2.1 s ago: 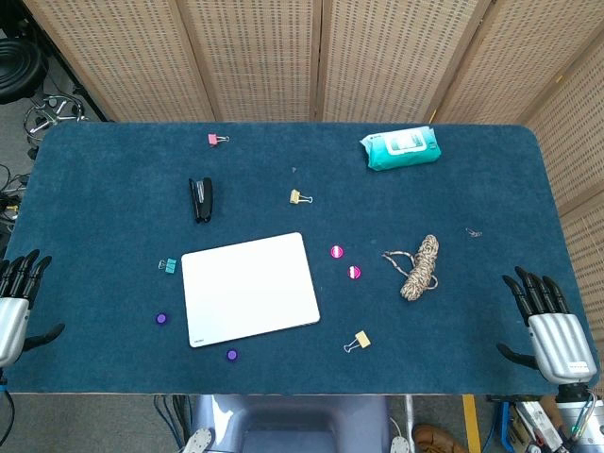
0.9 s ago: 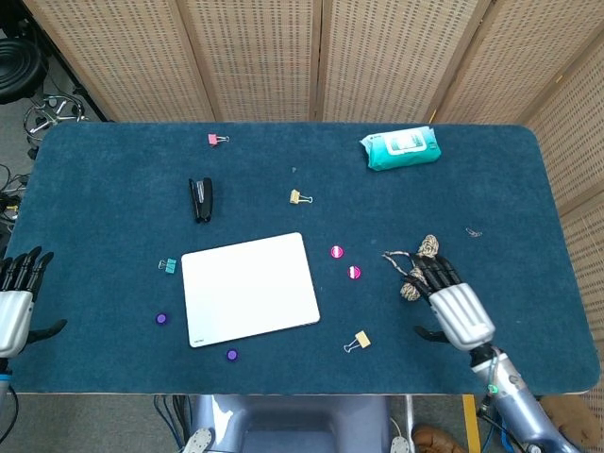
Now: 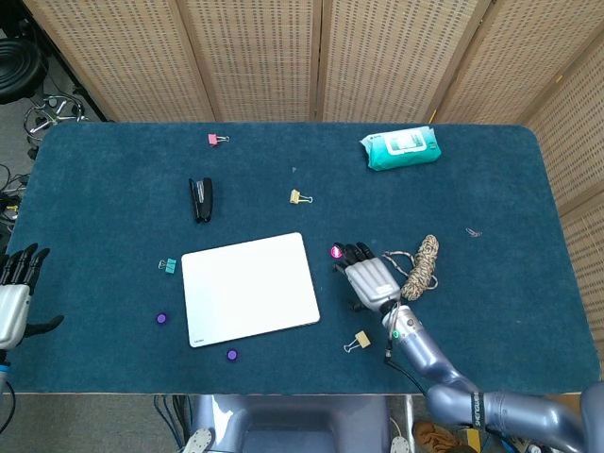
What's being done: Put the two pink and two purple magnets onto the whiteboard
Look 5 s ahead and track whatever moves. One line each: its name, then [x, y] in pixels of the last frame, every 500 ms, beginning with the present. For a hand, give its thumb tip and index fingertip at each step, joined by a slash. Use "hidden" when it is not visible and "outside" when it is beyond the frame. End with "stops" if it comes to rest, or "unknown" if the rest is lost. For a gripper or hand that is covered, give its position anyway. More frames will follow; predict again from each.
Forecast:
pink round magnet: hidden [354, 272] [354, 272] [354, 272] [354, 272] [353, 273] [350, 275] [303, 287] [278, 303] [278, 312] [277, 310]
right hand: [349, 302]/[334, 266] [359, 283]/[350, 261] [361, 281]/[354, 262] [358, 279]/[353, 264] [357, 279]/[352, 265] [356, 280]/[352, 266] [354, 281]/[349, 268] [307, 295]/[301, 279] [283, 311]/[276, 295] [284, 317]/[276, 301] [298, 298]/[289, 280]

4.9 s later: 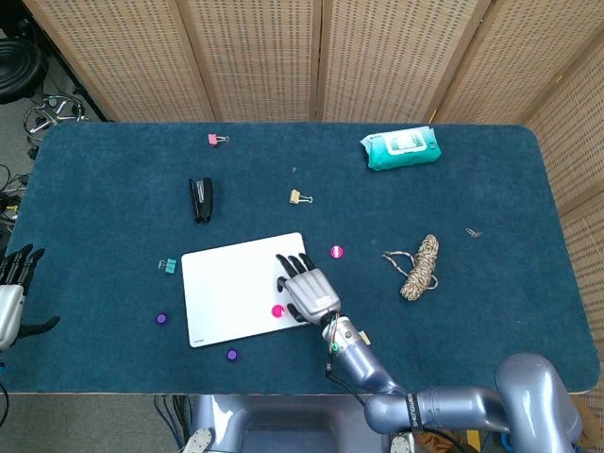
pink round magnet: [337, 252] hidden [337, 252] [337, 252] [337, 252] [338, 251] [341, 249] [330, 253] [297, 271] [260, 299] [269, 293]
right hand: [289, 306]/[280, 290] [335, 266]/[325, 242] [338, 262]/[329, 240] [339, 260]/[331, 243] [338, 259]/[331, 244] [338, 258]/[332, 244] [341, 256]/[336, 242] [330, 261]/[324, 247] [297, 279]/[290, 266] [261, 308]/[252, 295] [270, 301]/[262, 289]

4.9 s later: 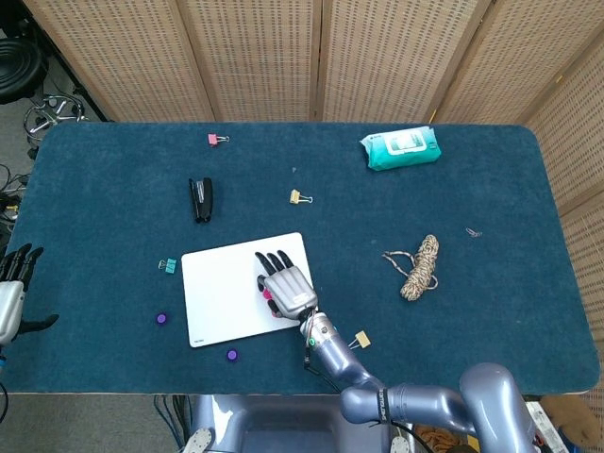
left hand: [59, 315]/[43, 248] [59, 315]/[44, 248] [59, 315]/[45, 248] [61, 316]/[47, 249] [74, 320]/[65, 253] [111, 322]/[116, 256] [137, 335]/[146, 279] [152, 338]/[162, 297] [160, 332]/[166, 305] [160, 330]/[165, 307] [162, 328]/[166, 310]
right hand: [269, 301]/[261, 289] [272, 300]/[264, 288] [272, 308]/[265, 290] [271, 309]/[261, 284] [342, 296]/[322, 245] [444, 337]/[432, 278] [482, 348]/[479, 285] [499, 352]/[501, 287] stops

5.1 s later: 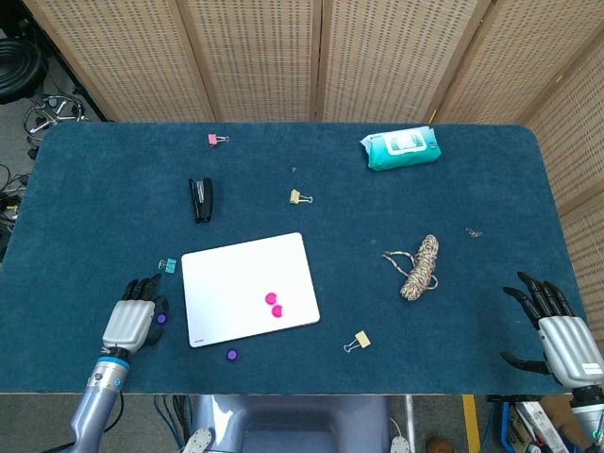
purple round magnet: [161, 319] [160, 320] [159, 320] [168, 307] [193, 299] [219, 299] [229, 300] stops
left hand: [162, 327]/[166, 310] [162, 327]/[165, 313] [161, 327]/[163, 313] [168, 316]/[173, 301] [193, 307]/[199, 292] [218, 307]/[225, 292] [227, 308]/[235, 295] [229, 310]/[238, 297] [230, 312]/[242, 292] [226, 323]/[244, 295] [218, 345]/[241, 322]

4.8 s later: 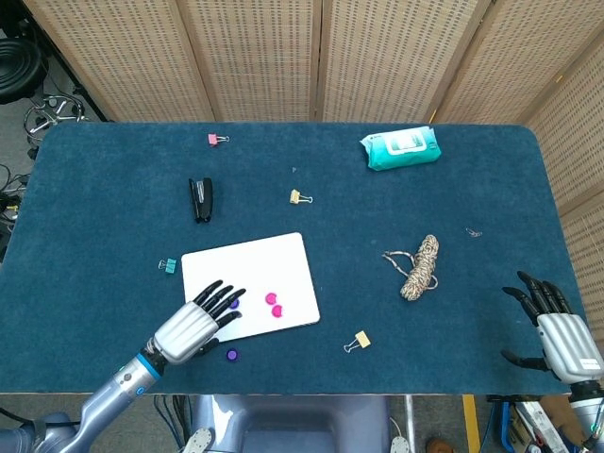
purple round magnet: [232, 355] [232, 355] [232, 355] hidden hidden hidden hidden [233, 323] [239, 318] stops
left hand: [218, 340]/[241, 314] [219, 357]/[241, 336] [224, 360]/[242, 343] [226, 361]/[244, 347] [226, 361]/[244, 349] [226, 361]/[243, 350] [227, 355]/[243, 344] [230, 331]/[241, 319] [236, 326]/[247, 314] stops

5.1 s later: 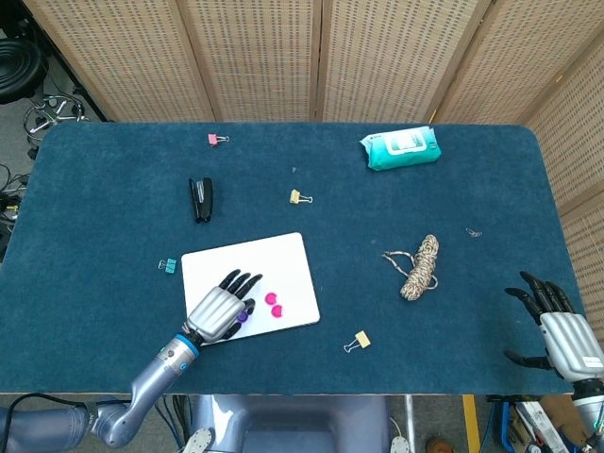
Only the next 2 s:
left hand: [240, 324]/[249, 312] [240, 323]/[249, 311] [240, 323]/[256, 300] [212, 303]/[228, 257] [116, 299]/[110, 246]

